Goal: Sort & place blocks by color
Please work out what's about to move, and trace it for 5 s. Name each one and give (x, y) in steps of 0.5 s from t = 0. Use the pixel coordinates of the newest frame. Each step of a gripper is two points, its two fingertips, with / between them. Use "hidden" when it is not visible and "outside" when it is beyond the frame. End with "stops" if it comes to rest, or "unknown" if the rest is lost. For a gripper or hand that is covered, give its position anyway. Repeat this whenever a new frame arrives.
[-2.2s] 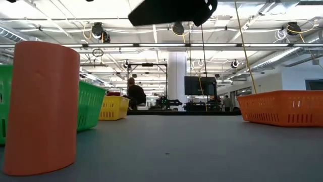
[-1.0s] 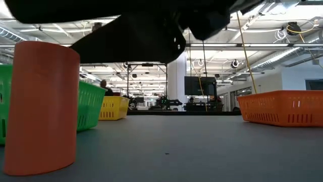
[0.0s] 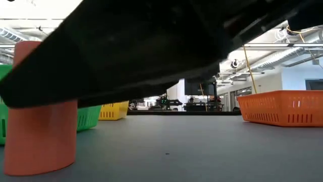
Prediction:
red cylinder block: (42, 107) (42, 107) hidden hidden (160, 0) (158, 0) (155, 0) (156, 0) (151, 23) (120, 58) hidden
robot's left gripper: outside outside outside outside outside (153, 5)/outside (155, 3)/outside outside (158, 20)/(160, 14) (119, 61)/(124, 60) (109, 77)/(118, 76)
robot's right gripper: (6, 91)/(63, 101) (18, 79)/(47, 88) (40, 33)/(60, 49) outside outside outside outside outside outside (173, 31)/(177, 40) (173, 29)/(177, 41)

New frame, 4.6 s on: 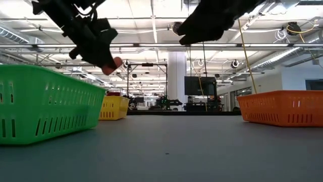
robot's left gripper: (112, 69)/(117, 68) (108, 77)/(120, 76) (129, 58)/(137, 47) (122, 15)/(120, 6) (104, 13)/(104, 13) (81, 20)/(81, 20) (75, 28)/(75, 28) (60, 18)/(60, 18) (57, 20)/(57, 20) (64, 26)/(64, 26) (71, 33)/(71, 33)
robot's right gripper: (176, 34)/(179, 43) (173, 29)/(177, 41) (181, 26)/(183, 37) (224, 37)/(222, 43) (240, 41)/(240, 42) (252, 45)/(252, 45) (260, 50)/(260, 50) (266, 34)/(266, 34) (262, 44)/(262, 44) (262, 46)/(262, 46) (258, 50)/(258, 50)

